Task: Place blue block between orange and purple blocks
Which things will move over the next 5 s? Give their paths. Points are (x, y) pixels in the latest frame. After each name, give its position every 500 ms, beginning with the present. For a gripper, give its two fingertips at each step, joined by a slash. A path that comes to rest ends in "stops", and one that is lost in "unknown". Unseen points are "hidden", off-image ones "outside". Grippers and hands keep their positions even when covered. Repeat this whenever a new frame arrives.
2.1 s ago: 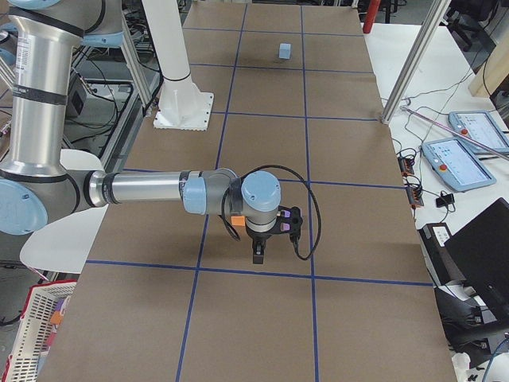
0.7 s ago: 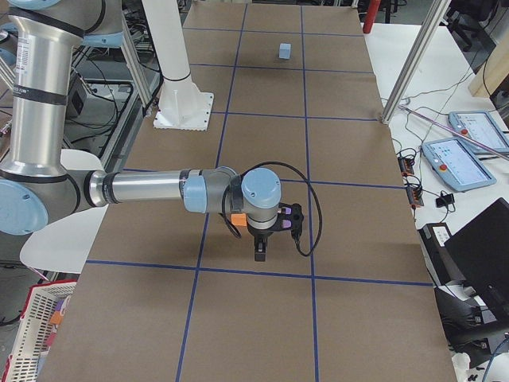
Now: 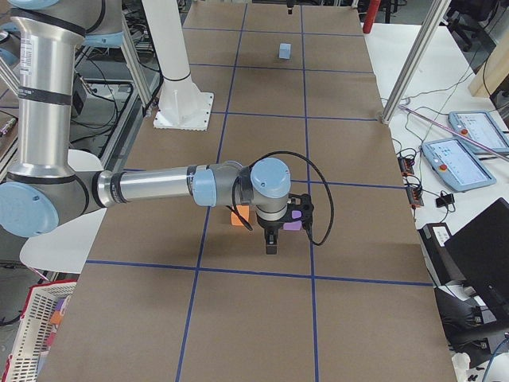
light blue block: (285, 51) (285, 51) (285, 51) (285, 51) (285, 51) (285, 51) (285, 51) (285, 51) (287, 50) (290, 48) (292, 70)
robot's left gripper: (290, 11)/(288, 18) (285, 29)/(284, 36) (283, 38)/(283, 45) (284, 42)/(282, 50) (285, 45)/(284, 53) (285, 48)/(283, 56) (284, 50)/(283, 58) (285, 52)/(284, 59) (284, 52)/(283, 56) (289, 51)/(289, 56) (290, 70)/(292, 76)

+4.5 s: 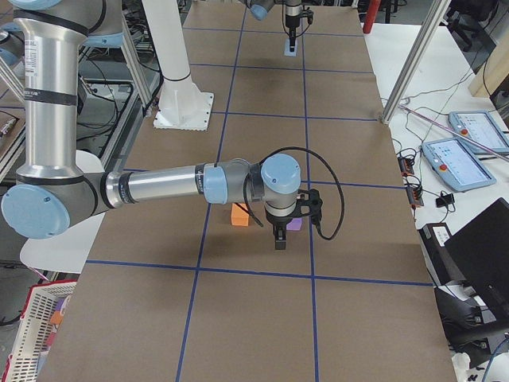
light blue block: (290, 48) (292, 70) (294, 91) (293, 99) (291, 107) (290, 111) stops
robot's left gripper: (289, 51)/(289, 56) (290, 70)/(292, 76) (293, 94)/(295, 100) (293, 103)/(294, 110) (290, 109)/(291, 116) (290, 110)/(290, 119) (293, 104)/(294, 116) (299, 88)/(299, 99) (298, 63)/(296, 73) (295, 41)/(292, 50) (295, 27)/(291, 36)
robot's right gripper: (279, 216)/(280, 243) (278, 216)/(279, 244) (278, 216)/(279, 243) (278, 215)/(280, 243) (279, 215)/(280, 243) (279, 215)/(281, 242) (284, 209)/(286, 237) (305, 178)/(307, 204) (314, 130)/(316, 152) (304, 95)/(305, 111) (296, 81)/(298, 95)

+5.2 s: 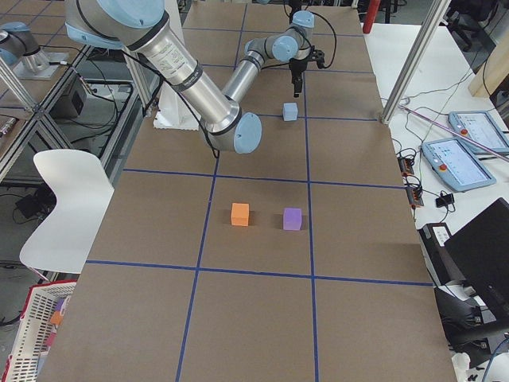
light blue block: (290, 111) (290, 111) (290, 111) (290, 111) (290, 111) (292, 103) (294, 106) (296, 132) (299, 158) (291, 177) (280, 193)
robot's left gripper: (295, 26)/(291, 34) (295, 25)/(291, 34) (295, 26)/(291, 34) (295, 26)/(291, 35) (295, 26)/(291, 35) (295, 26)/(291, 35) (296, 20)/(292, 28) (297, 6)/(294, 13) (297, 1)/(295, 8) stops
robot's right gripper: (294, 84)/(296, 97) (290, 94)/(293, 106) (289, 102)/(292, 113) (289, 106)/(292, 117) (289, 108)/(292, 118) (292, 102)/(294, 109) (292, 97)/(295, 104) (297, 116)/(301, 124) (301, 150)/(305, 161) (292, 186)/(295, 198) (282, 194)/(282, 207)

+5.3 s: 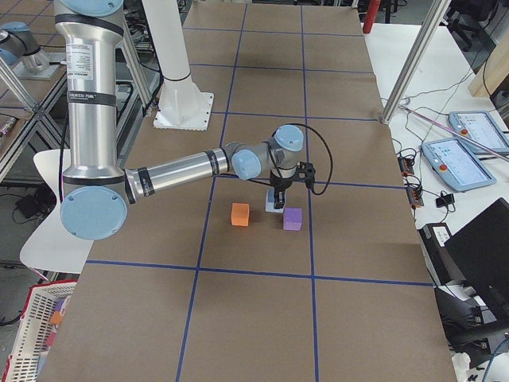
light blue block: (274, 201) (270, 207) (269, 209) (269, 211) (269, 212) (267, 216) (267, 216) (267, 216) (267, 216) (267, 216) hidden
robot's right gripper: (277, 195)/(277, 208) (272, 202)/(273, 214) (269, 206)/(270, 217) (271, 206)/(272, 217) (270, 208)/(271, 220) (269, 210)/(270, 222) (268, 204)/(270, 223) (270, 193)/(271, 212) (285, 191)/(286, 212) (291, 211)/(292, 235) (278, 240)/(277, 269)

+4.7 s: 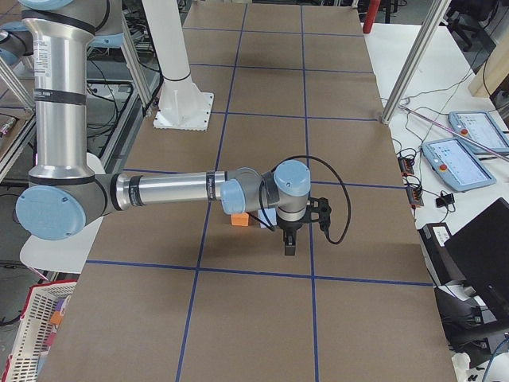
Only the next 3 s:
robot's right gripper: (289, 223)/(289, 249) (273, 246)/(272, 275) (272, 240)/(271, 270) (271, 236)/(269, 265) stops

